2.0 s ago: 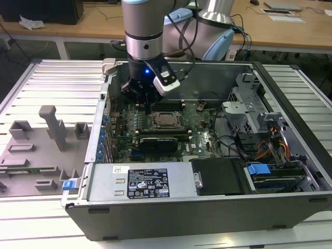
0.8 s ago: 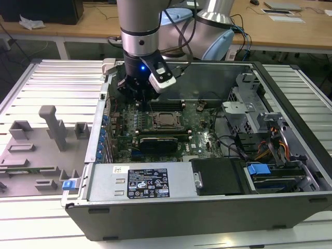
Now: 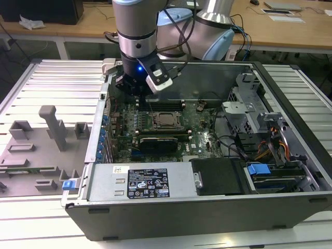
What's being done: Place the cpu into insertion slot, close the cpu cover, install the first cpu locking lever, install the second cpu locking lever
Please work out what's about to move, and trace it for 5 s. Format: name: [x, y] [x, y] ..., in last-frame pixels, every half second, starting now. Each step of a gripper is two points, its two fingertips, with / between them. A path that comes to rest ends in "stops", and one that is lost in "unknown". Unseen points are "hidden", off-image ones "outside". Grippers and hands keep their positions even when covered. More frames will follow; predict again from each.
metal cpu locking lever: [150, 105] [150, 105] [150, 105] [151, 105] [154, 104] [161, 106] [163, 107] stops
gripper: [143, 104]/[143, 104] [142, 98]/[141, 98] [142, 97]/[141, 97] [144, 97]/[144, 97] [150, 97]/[150, 97] [156, 97]/[156, 97] [158, 97]/[157, 98] [164, 99]/[164, 99] [166, 99]/[166, 99] [166, 99]/[166, 99] [167, 101]/[167, 101]

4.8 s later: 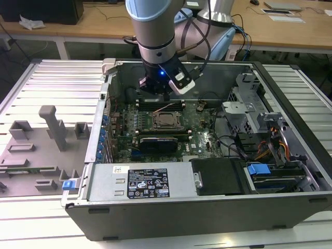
gripper: [167, 100]/[167, 100] [168, 103]/[168, 103] [168, 104]/[168, 104] [168, 104]/[168, 104] [168, 104]/[168, 104] [168, 104]/[168, 104] stops

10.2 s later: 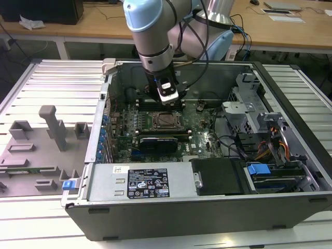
gripper: [170, 110]/[170, 110] [171, 110]/[170, 110] [171, 110]/[170, 110] [171, 111]/[171, 111] [171, 111]/[171, 111] [172, 111]/[172, 111] [172, 111]/[172, 111] [173, 109]/[172, 109] [173, 107]/[173, 107] [174, 102]/[173, 102] [173, 102]/[173, 102]

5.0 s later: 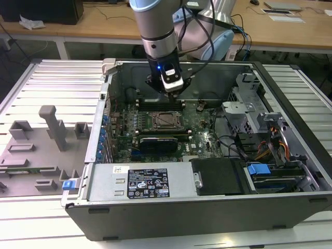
gripper: [173, 102]/[173, 102] [169, 103]/[169, 103] [168, 104]/[168, 104] [169, 108]/[168, 108] [169, 112]/[169, 112] stops

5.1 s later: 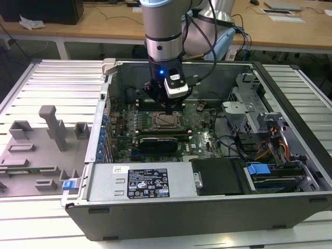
gripper: [169, 114]/[169, 114] [170, 119]/[170, 119] [170, 121]/[170, 121] [170, 122]/[170, 122] [167, 122]/[167, 122] [164, 123]/[163, 122] [163, 123]/[163, 123] [163, 123]/[163, 123] [162, 126]/[162, 126] [160, 126]/[159, 126] [157, 127]/[157, 127]

